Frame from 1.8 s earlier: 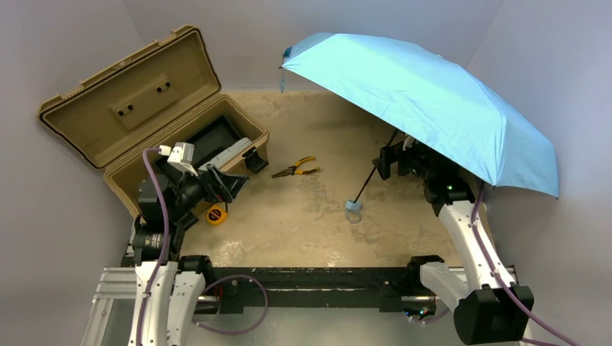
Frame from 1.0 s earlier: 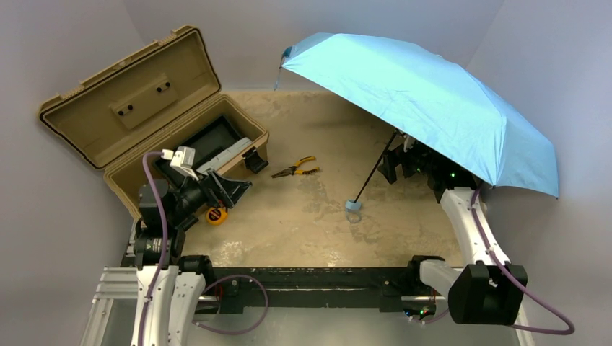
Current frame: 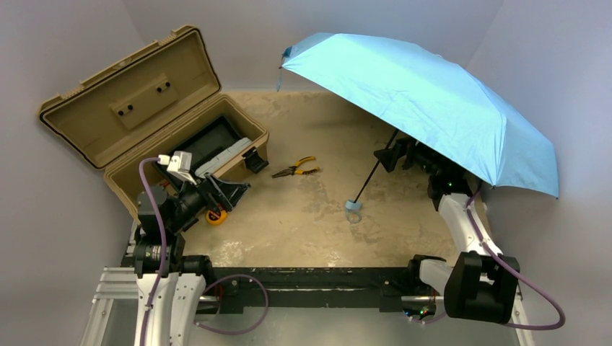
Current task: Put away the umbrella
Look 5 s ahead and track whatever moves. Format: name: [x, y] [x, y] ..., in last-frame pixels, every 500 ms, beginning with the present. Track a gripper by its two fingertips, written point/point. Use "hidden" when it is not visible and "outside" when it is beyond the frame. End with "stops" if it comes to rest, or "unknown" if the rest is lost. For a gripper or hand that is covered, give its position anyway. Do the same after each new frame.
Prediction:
light blue umbrella: [425, 109] [425, 109] [425, 107] [426, 102] [428, 96] [428, 88] [427, 86] [426, 85] [426, 84] [423, 89] [422, 100]
yellow-handled pliers: [296, 168] [296, 168] [296, 168] [296, 168] [296, 168] [296, 168] [295, 169] [295, 167] [289, 153] [283, 140] [283, 140]
robot's left gripper: [230, 180]/[248, 183] [230, 182]/[248, 184] [231, 180]/[248, 181] [234, 181]/[249, 181] [263, 180]/[276, 182] [301, 164]/[312, 169] [304, 158]/[311, 163] [297, 164]/[301, 167] [291, 139]/[292, 140] [278, 129]/[288, 130] [283, 113]/[299, 117]
robot's right gripper: [375, 151]/[396, 140] [384, 133]/[406, 132] [383, 133]/[393, 134] [379, 134]/[380, 134] [381, 125]/[382, 125] [384, 110]/[386, 110] stops

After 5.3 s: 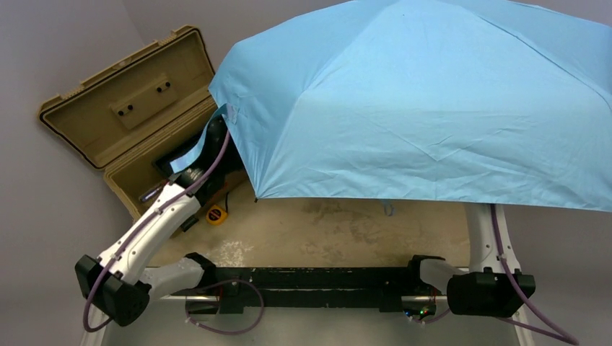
light blue umbrella: [423, 105] [409, 88] [404, 80] [402, 85] [402, 92] [402, 84] [374, 161] [378, 172] [381, 168] [384, 143] [382, 140]
robot's left gripper: [278, 155]/[295, 159] [293, 161]/[305, 168] [322, 122]/[333, 121] [359, 94]/[368, 92] [371, 88]/[374, 86] [374, 87]/[374, 87] [365, 98]/[366, 99] [367, 99]/[369, 100] [352, 93]/[366, 101] [325, 57]/[341, 65] [343, 38]/[359, 47]
robot's right gripper: [381, 117]/[382, 115] [358, 126]/[359, 125] [357, 129]/[357, 128] [354, 130]/[355, 129] [354, 132]/[355, 131] [357, 133]/[359, 128] [356, 151]/[357, 134] [351, 153]/[351, 141] [348, 145]/[348, 143] [350, 138]/[349, 136] [349, 144]/[349, 143]

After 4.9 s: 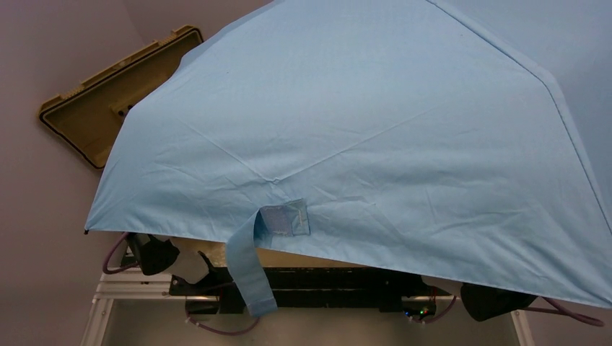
light blue umbrella: [382, 140] [380, 139] [379, 133] [380, 121] [372, 124] [354, 121] [346, 86] [324, 78] [287, 70] [268, 63] [264, 73]
robot's left gripper: [342, 41]/[359, 50] [341, 21]/[354, 28] [347, 18]/[357, 21] [365, 29]/[367, 29] [359, 40]/[362, 41] [332, 52]/[334, 53] [314, 18]/[317, 17] outside [298, 2]/[299, 0] [318, 24]/[318, 25] [318, 43]/[316, 47]
robot's right gripper: [350, 143]/[349, 142] [347, 146]/[347, 144] [346, 145]/[346, 144] [346, 141]/[346, 139] [346, 140]/[346, 138] [349, 132]/[349, 131] [351, 155]/[354, 144] [354, 167]/[354, 165] [341, 139]/[341, 138] [333, 134]/[334, 131] [333, 132]/[332, 129]

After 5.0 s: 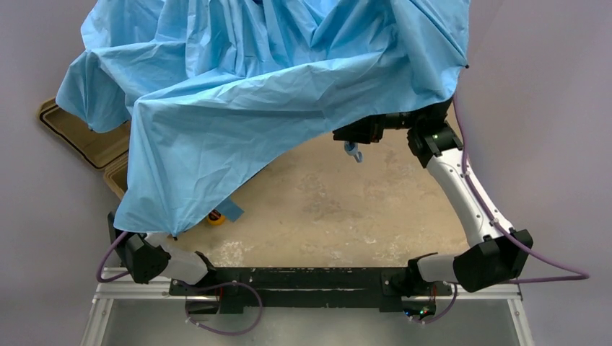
light blue umbrella: [264, 73] [393, 20] [390, 21] [406, 39] [403, 44] [394, 43] [392, 42] [392, 41] [368, 26] [315, 25] [275, 33]
robot's left gripper: [318, 44]/[317, 47] [374, 94]/[374, 94] [363, 100]/[364, 100] [356, 97]/[358, 99] [351, 80]/[351, 88] [361, 55]/[363, 67] [367, 47]/[376, 54] [371, 44]/[374, 46] [354, 45]/[357, 45] [320, 18]/[322, 18] [298, 23]/[304, 24]
robot's right gripper: [333, 133]/[332, 129] [336, 129]/[335, 126] [332, 134]/[332, 131] [335, 134]/[335, 132] [334, 139]/[334, 137] [329, 141]/[329, 139] [328, 142]/[328, 140] [328, 140]/[328, 138] [331, 154]/[334, 139] [330, 166]/[331, 165] [334, 162]/[334, 160]

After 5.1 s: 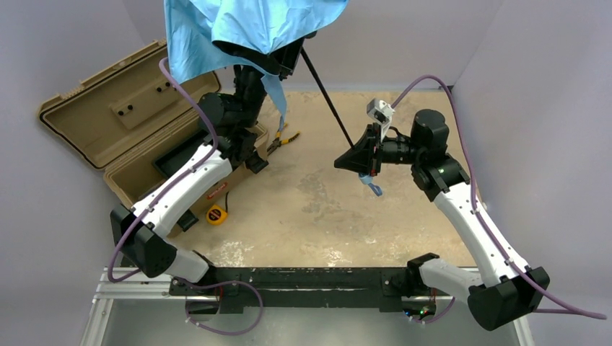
light blue umbrella: [270, 34] [266, 33] [267, 28] [276, 21] [286, 16] [263, 20] [324, 47] [337, 50] [354, 43] [361, 50] [354, 59]
robot's left gripper: [297, 24]/[304, 24] [285, 27]/[291, 24] [290, 18]/[293, 16] [296, 10]/[300, 7] [312, 18]/[314, 15] [307, 18]/[309, 16] [348, 73]/[351, 72] [345, 89]/[347, 88] [347, 171]/[356, 173] [279, 185]/[294, 197] [294, 171]/[307, 195]
robot's right gripper: [334, 162]/[335, 161] [335, 161]/[335, 160] [336, 159]/[336, 158] [338, 160]/[339, 158] [340, 159]/[340, 158] [339, 146]/[340, 145] [329, 116]/[330, 115] [332, 128]/[333, 128] [362, 97]/[363, 96] [375, 87]/[377, 86] [374, 100]/[375, 99]

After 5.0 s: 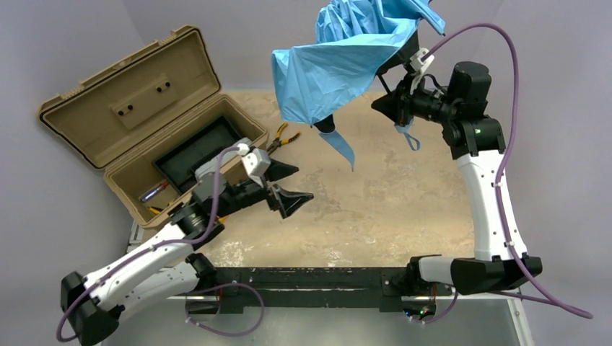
light blue umbrella: [354, 59] [352, 63] [353, 66] [353, 74] [348, 89] [341, 112] [340, 109] [340, 104] [341, 104] [342, 102] [342, 90]
robot's left gripper: [299, 169]/[312, 194] [332, 150]/[343, 173] [342, 151]/[342, 152] [270, 152]/[271, 153] [249, 160]/[250, 161] [251, 165]/[251, 165] [275, 174]/[275, 175] [292, 167]/[292, 167] [305, 158]/[305, 158] [306, 164]/[307, 164] [304, 174]/[306, 177]
robot's right gripper: [374, 102]/[375, 100] [372, 108]/[373, 107] [371, 110]/[373, 109] [381, 109]/[382, 107] [380, 110]/[381, 108] [383, 118]/[384, 115] [382, 122]/[383, 119] [388, 115]/[389, 113] [397, 103]/[397, 101] [394, 109]/[394, 106] [394, 95]/[395, 93]

